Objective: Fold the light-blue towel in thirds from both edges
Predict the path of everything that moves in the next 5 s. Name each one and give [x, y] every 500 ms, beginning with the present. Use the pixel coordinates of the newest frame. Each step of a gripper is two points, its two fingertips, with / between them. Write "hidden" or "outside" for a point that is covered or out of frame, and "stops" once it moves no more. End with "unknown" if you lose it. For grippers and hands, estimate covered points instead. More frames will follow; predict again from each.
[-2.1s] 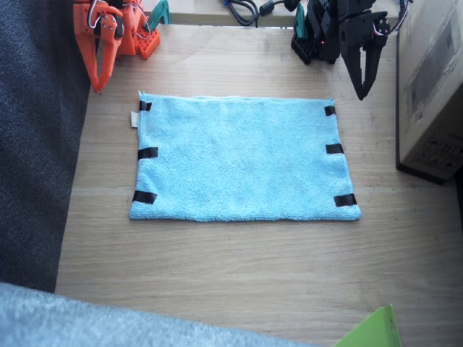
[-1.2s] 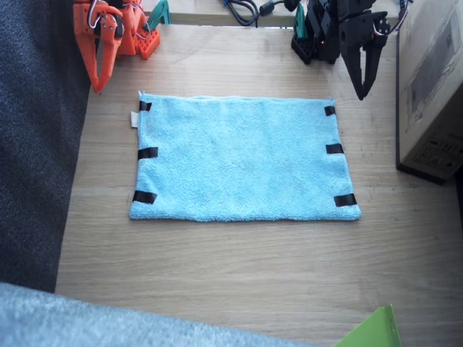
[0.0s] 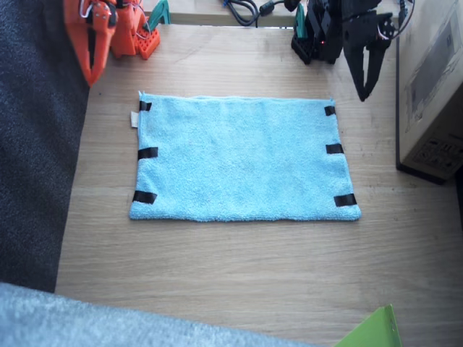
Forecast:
left gripper: [90, 86]/[93, 83] [101, 120]/[105, 117] [126, 130]/[143, 124] [132, 135]/[150, 129] [135, 139]/[153, 132] [135, 139]/[153, 132] [135, 139]/[153, 132] [135, 139]/[153, 132] [136, 138]/[152, 132] [142, 136]/[151, 134] [145, 133]/[152, 130]
right gripper: [362, 101]/[365, 99] [365, 113]/[373, 111] [352, 120]/[369, 120] [349, 120]/[368, 120] [343, 121]/[363, 121] [336, 127]/[355, 129] [331, 136]/[349, 138] [329, 138]/[346, 141] [328, 139]/[342, 140] [328, 139]/[337, 138] [328, 139]/[336, 137]

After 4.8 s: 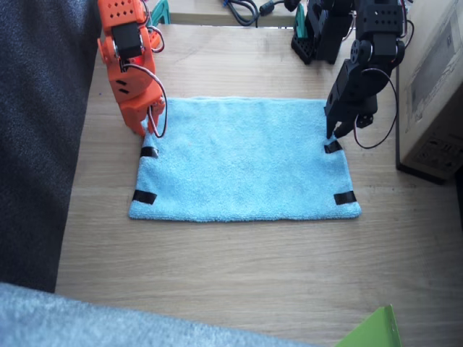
light-blue towel: [243, 160] [243, 159] [249, 159] [260, 159] [269, 159] [275, 160] [274, 160] [274, 159] [270, 158] [262, 158] [253, 158]
left gripper: [143, 136]/[151, 134] [147, 129]/[154, 124] [165, 121]/[172, 116] [197, 120]/[202, 114] [223, 119]/[228, 108] [243, 116]/[250, 96] [209, 138]/[218, 125] [185, 154]/[196, 143] [171, 155]/[186, 144] [152, 153]/[170, 142] [132, 151]/[153, 140]
right gripper: [328, 139]/[336, 137] [328, 139]/[336, 137] [328, 139]/[336, 137] [328, 139]/[336, 137] [328, 139]/[335, 137] [328, 139]/[335, 137] [325, 136]/[332, 135] [319, 128]/[326, 126] [311, 115]/[320, 117] [306, 111]/[322, 118] [301, 107]/[323, 119]

